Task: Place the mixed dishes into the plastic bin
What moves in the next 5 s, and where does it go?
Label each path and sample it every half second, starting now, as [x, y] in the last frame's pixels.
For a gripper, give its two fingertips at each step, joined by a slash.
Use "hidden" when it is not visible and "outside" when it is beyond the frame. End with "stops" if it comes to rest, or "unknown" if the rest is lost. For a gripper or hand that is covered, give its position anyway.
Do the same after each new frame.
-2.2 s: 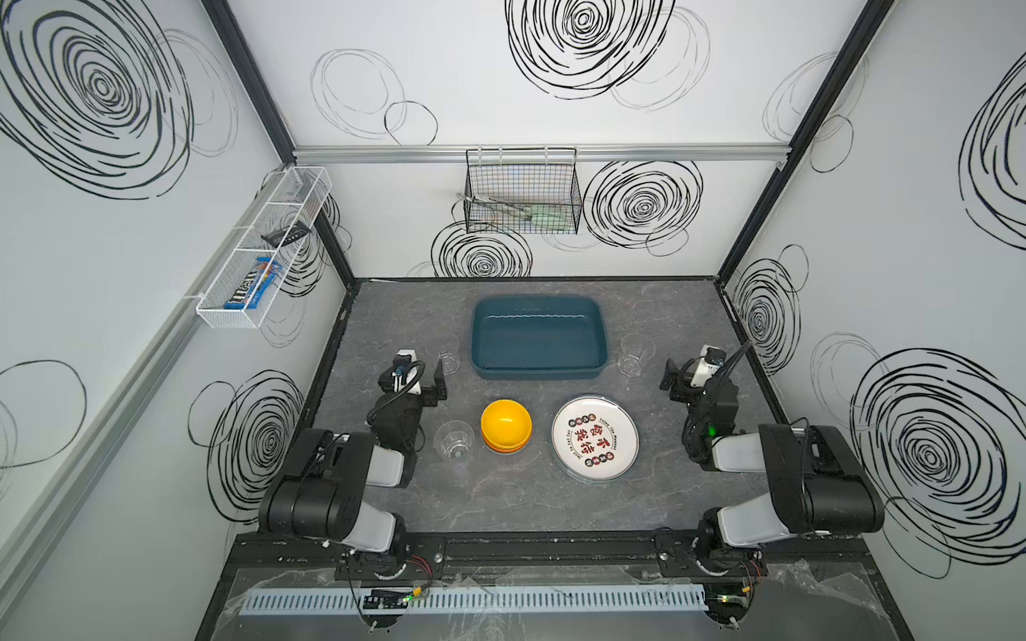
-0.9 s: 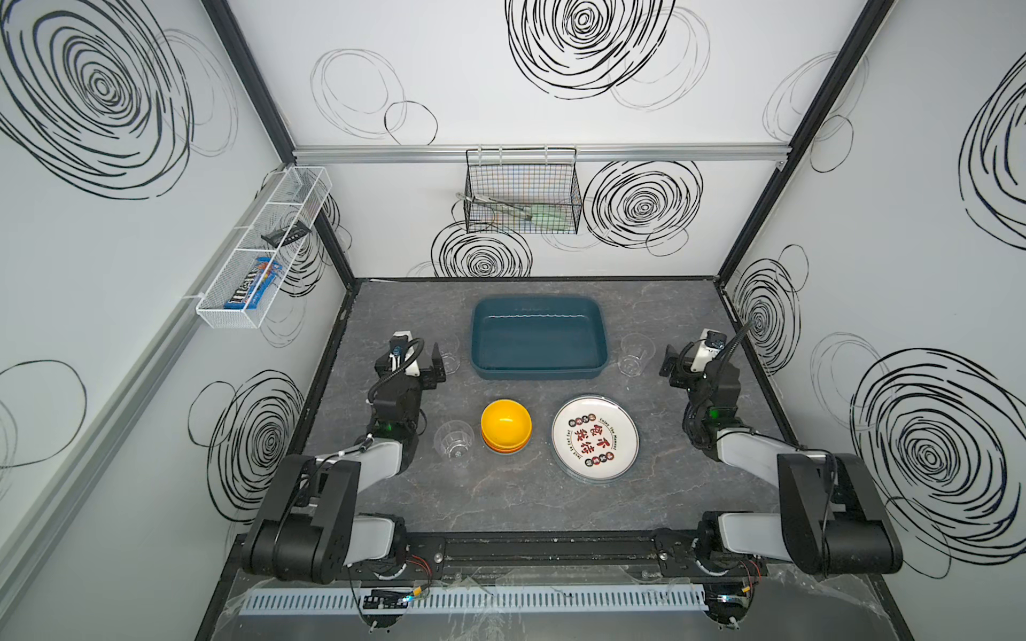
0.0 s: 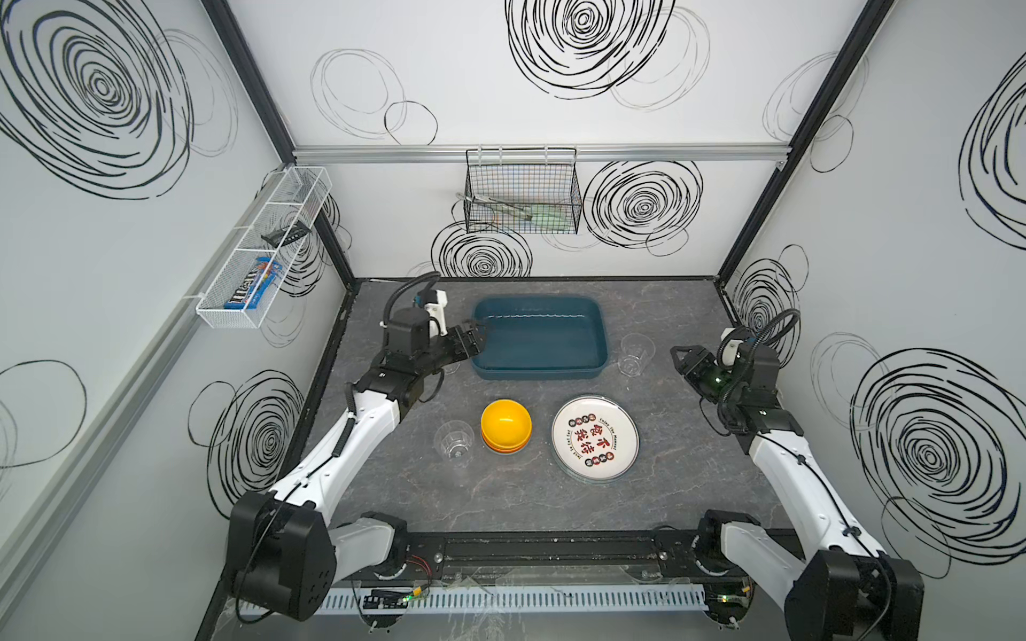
robot's left gripper: [464, 335]/[490, 327] [539, 394]/[565, 398] [552, 423]/[578, 429] [551, 426]/[577, 432] stops
robot's right gripper: [674, 350]/[685, 362] [642, 393]/[655, 402] [632, 402]/[645, 410] [627, 410]/[640, 417] stops

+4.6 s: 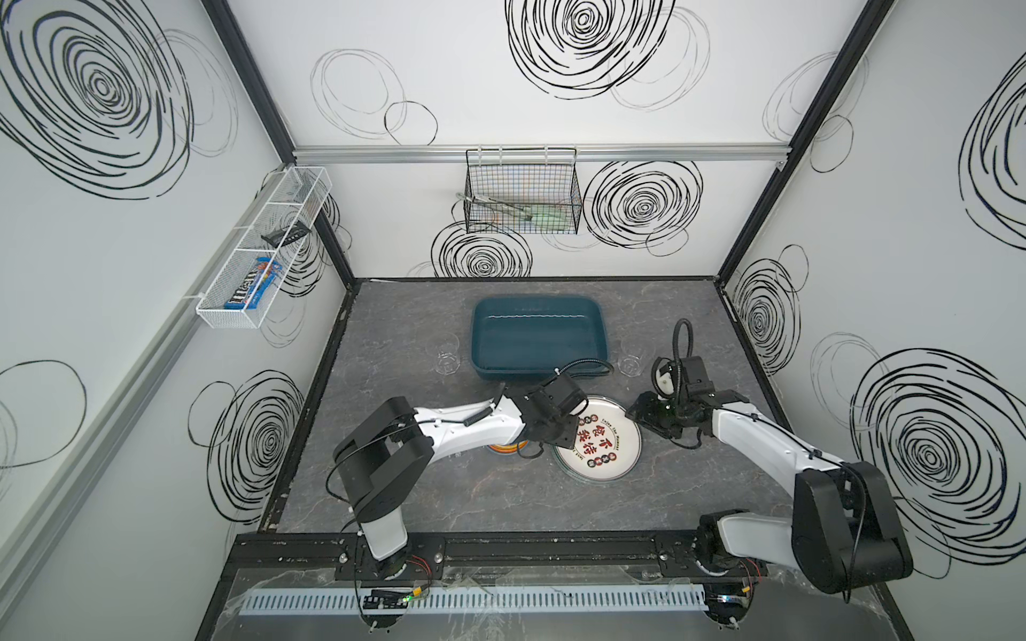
white plate with red characters: [598, 437] [601, 439] [607, 439] [611, 438] [607, 431] [611, 423] [600, 404] [582, 381] [549, 351] [528, 332] [518, 333]
robot's left gripper: [554, 430]/[575, 435] [557, 431]/[578, 436] [564, 430]/[584, 436] [567, 432]/[587, 437] [568, 432]/[588, 438] [565, 411]/[588, 416] [537, 396]/[561, 397] [489, 382]/[514, 375] [461, 381]/[488, 369] [458, 386]/[484, 373] [457, 393]/[482, 379]
robot's right gripper: [623, 415]/[637, 422] [626, 414]/[644, 423] [630, 422]/[645, 431] [632, 430]/[643, 437] [637, 425]/[641, 427] [643, 418]/[645, 419] [643, 393]/[644, 394] [612, 372]/[613, 372] [575, 333]/[577, 334] [552, 321]/[553, 322] [540, 321]/[541, 322]

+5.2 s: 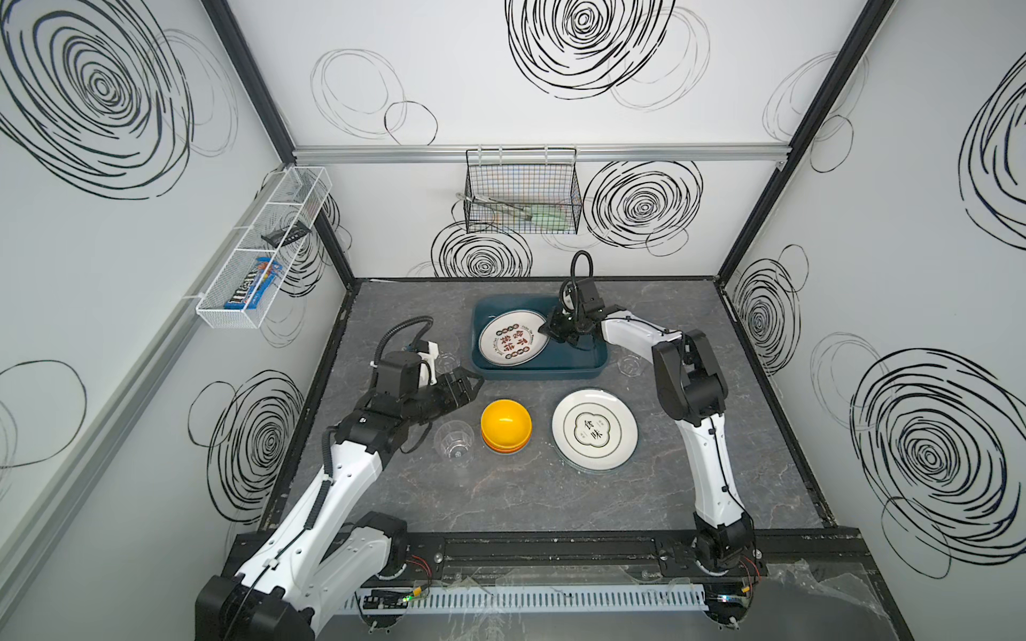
robot's left gripper: [457, 393]/[482, 379] [457, 397]/[482, 383] [456, 397]/[482, 384] [471, 401]/[497, 392] [501, 403]/[528, 401] [529, 411]/[559, 414] [546, 417]/[576, 422] [551, 427]/[580, 432] stops
robot's right gripper: [538, 326]/[539, 327] [533, 326]/[540, 331] [544, 323]/[554, 330] [559, 313]/[569, 318] [582, 357]/[595, 361] [622, 386]/[636, 393] [629, 405]/[643, 413] [628, 419]/[642, 427] stops

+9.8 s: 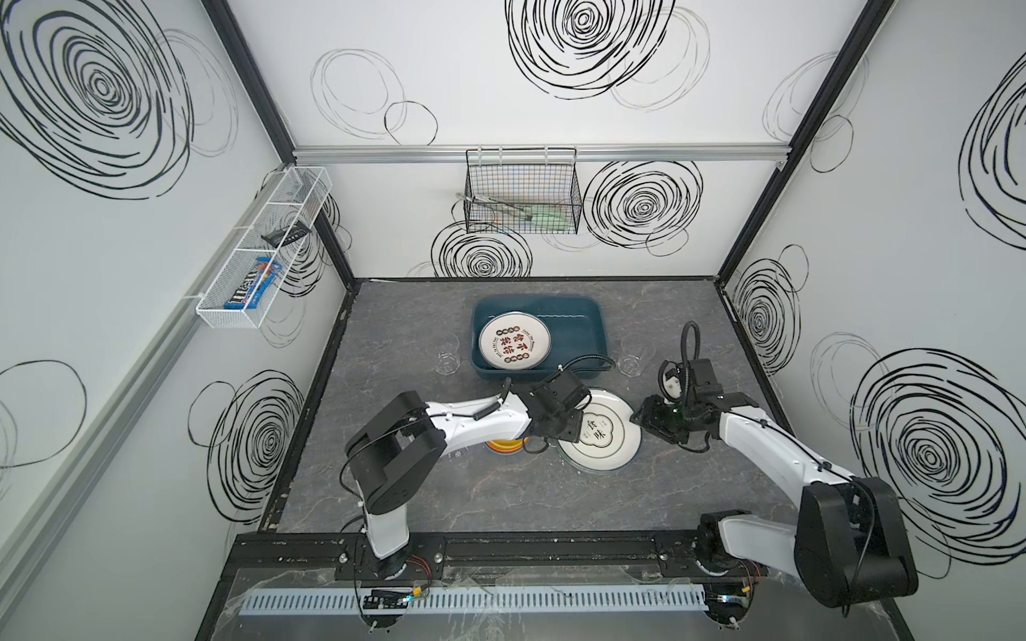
white plate with black outline motif: [600, 429] [601, 429] [606, 430] [610, 431] [609, 428] [611, 418] [613, 402] [604, 385] [580, 366] [557, 345] [539, 333]
robot's left gripper: [554, 423]/[578, 428] [557, 422]/[581, 427] [561, 426]/[585, 431] [565, 430]/[588, 436] [563, 429]/[586, 435] [565, 419]/[590, 425] [557, 404]/[584, 408] [529, 385]/[557, 384] [491, 371]/[517, 364] [465, 376]/[490, 365] [461, 382]/[486, 370]
robot's right gripper: [629, 420]/[643, 428] [629, 420]/[644, 428] [629, 424]/[644, 432] [632, 430]/[643, 436] [638, 426]/[642, 428] [642, 419]/[644, 420] [649, 403]/[651, 404] [649, 382]/[650, 383] [626, 362]/[627, 363] [587, 337]/[588, 338] [565, 323]/[567, 324]

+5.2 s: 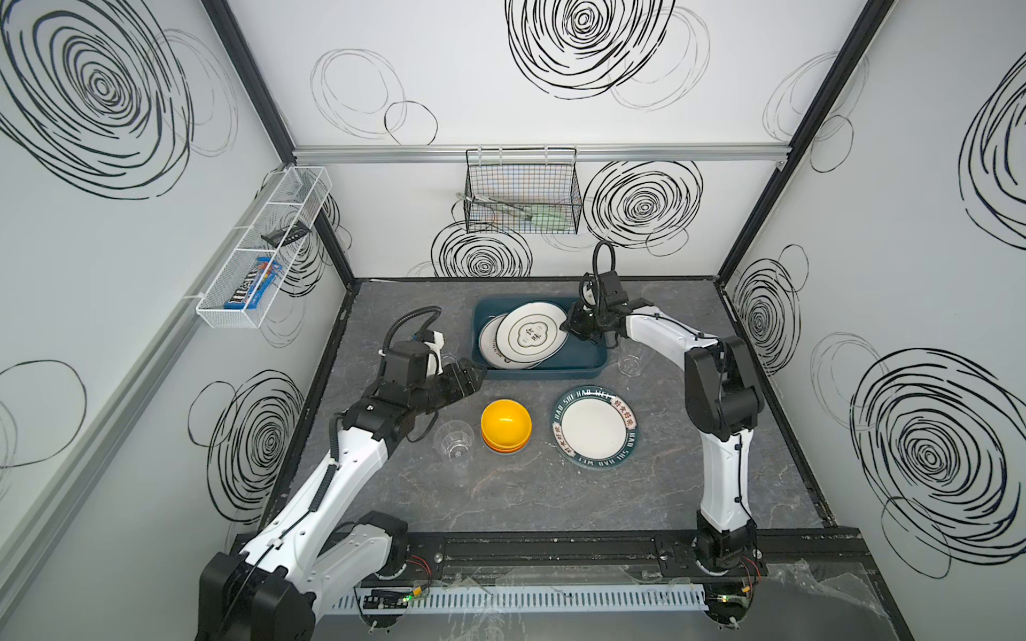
robot's left gripper: [461, 382]/[486, 370] [462, 385]/[486, 373] [461, 386]/[485, 374] [461, 387]/[485, 375] [461, 388]/[485, 376] [466, 390]/[490, 378] [486, 394]/[512, 386] [522, 399]/[548, 398] [550, 412]/[577, 415] [553, 420]/[582, 425] [550, 424]/[579, 429]
robot's right gripper: [559, 325]/[560, 325] [549, 322]/[550, 322] [546, 324]/[547, 325] [544, 326]/[549, 328] [545, 328]/[554, 332] [544, 326]/[555, 331] [561, 332]/[571, 335] [597, 368]/[607, 372] [628, 401]/[641, 408] [629, 415]/[643, 422] [627, 417]/[641, 424]

